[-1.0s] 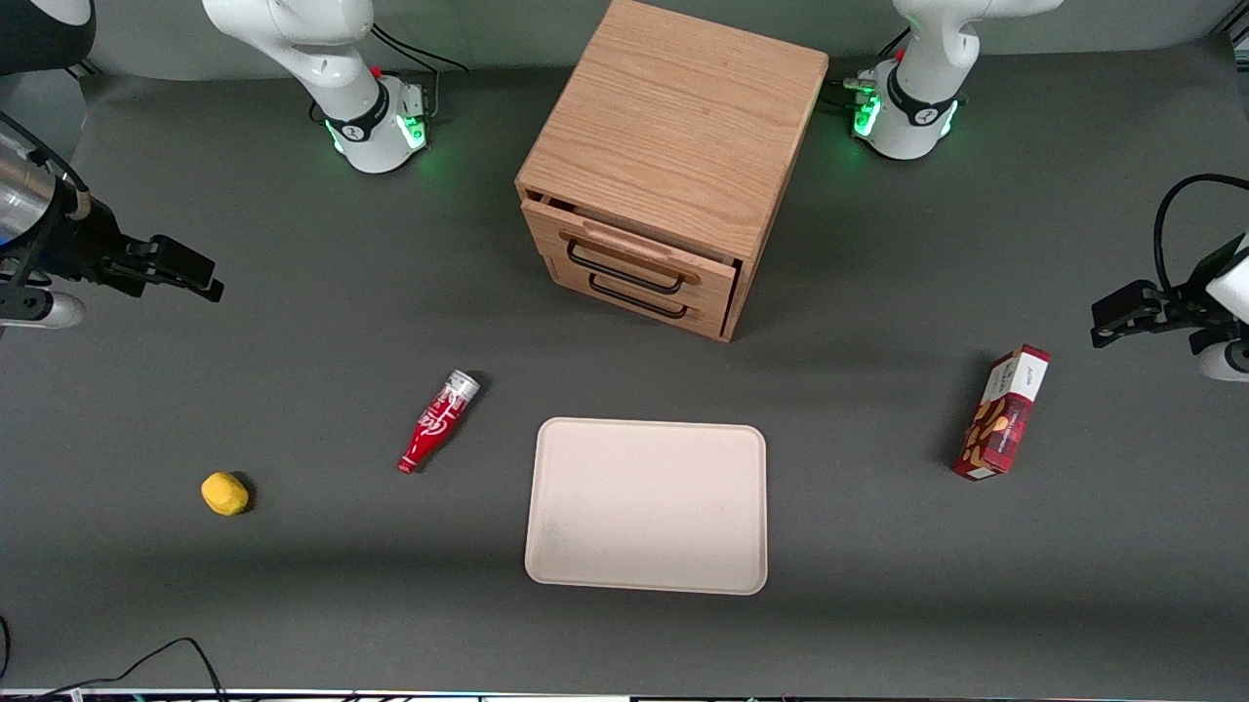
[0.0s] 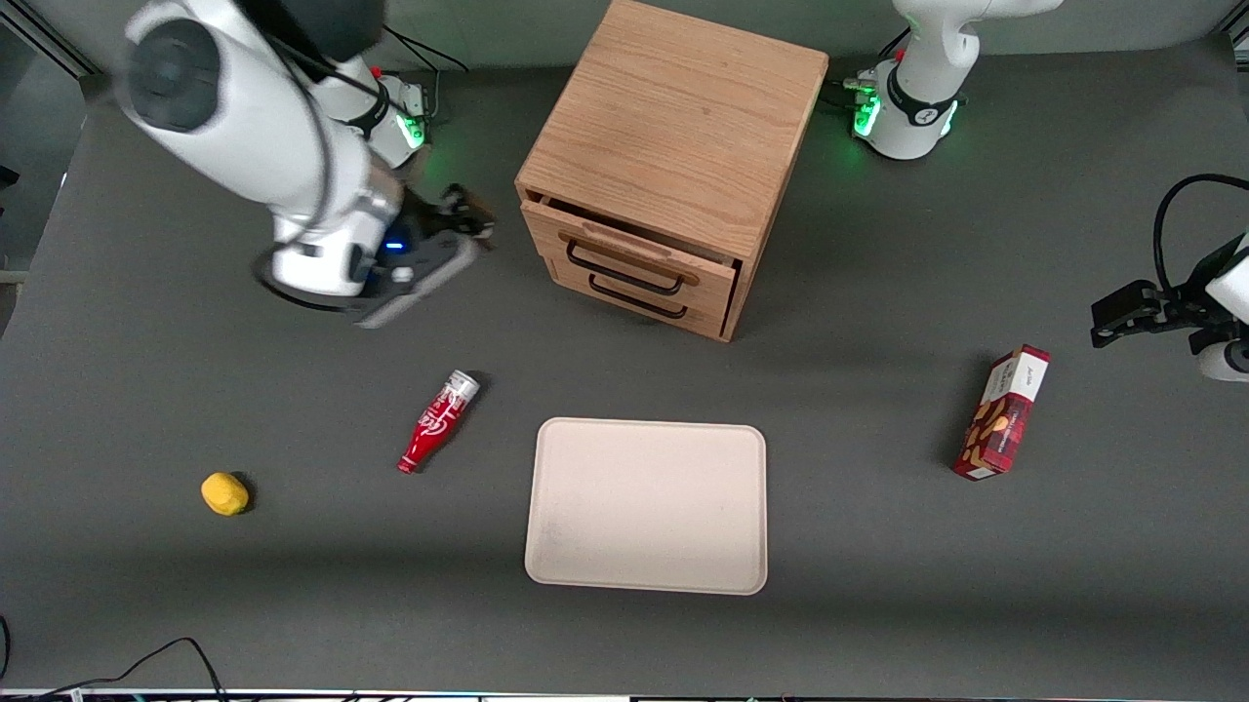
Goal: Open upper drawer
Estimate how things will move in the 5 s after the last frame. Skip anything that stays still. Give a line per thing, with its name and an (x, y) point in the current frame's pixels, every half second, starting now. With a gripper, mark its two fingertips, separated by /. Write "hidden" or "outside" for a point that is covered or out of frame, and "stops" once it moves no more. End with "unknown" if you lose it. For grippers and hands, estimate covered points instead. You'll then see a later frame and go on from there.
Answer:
upper wooden drawer: (660, 177) (660, 177) (660, 177) (651, 196) (635, 231) (619, 273) (607, 298) (599, 314) stops
gripper: (431, 290)/(491, 247) (574, 306)/(611, 250) (590, 314)/(622, 260) (599, 340)/(629, 286) (569, 382)/(599, 328) (539, 434)/(575, 380) (519, 460)/(559, 407) (508, 472)/(551, 420) (520, 461)/(563, 411) (416, 461)/(469, 411) (148, 353)/(220, 348)

